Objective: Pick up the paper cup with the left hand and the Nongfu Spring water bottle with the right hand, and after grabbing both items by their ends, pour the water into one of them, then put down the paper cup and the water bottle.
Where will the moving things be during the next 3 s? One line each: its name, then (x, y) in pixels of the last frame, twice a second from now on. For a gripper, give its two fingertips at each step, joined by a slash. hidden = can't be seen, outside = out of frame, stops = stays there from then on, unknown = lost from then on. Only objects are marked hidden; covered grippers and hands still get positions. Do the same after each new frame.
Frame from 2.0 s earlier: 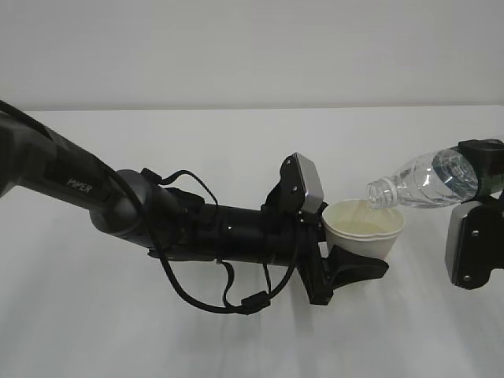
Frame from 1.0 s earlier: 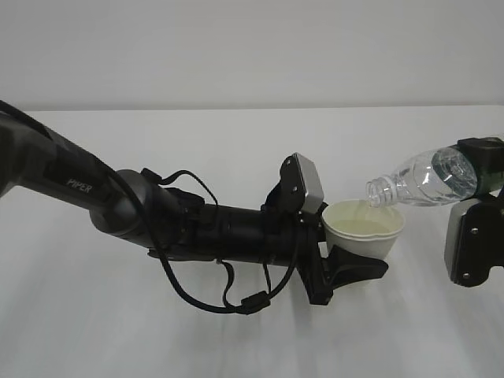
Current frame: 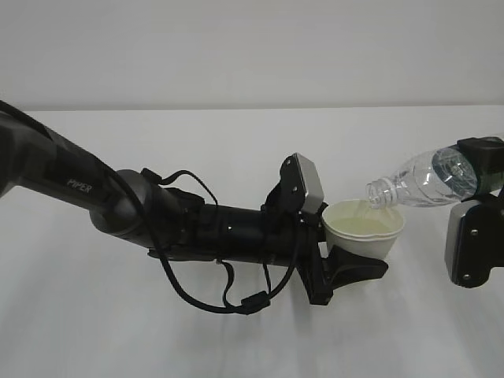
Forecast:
clear plastic water bottle: (439, 176) (439, 176) (439, 176) (439, 173) (438, 159) (443, 143) (460, 118)
robot's right gripper: (456, 182)/(460, 145) (456, 182)/(460, 145) (456, 181)/(459, 145) (456, 182)/(460, 145) (453, 176)/(466, 139) (453, 159)/(476, 122) (455, 146)/(487, 113)

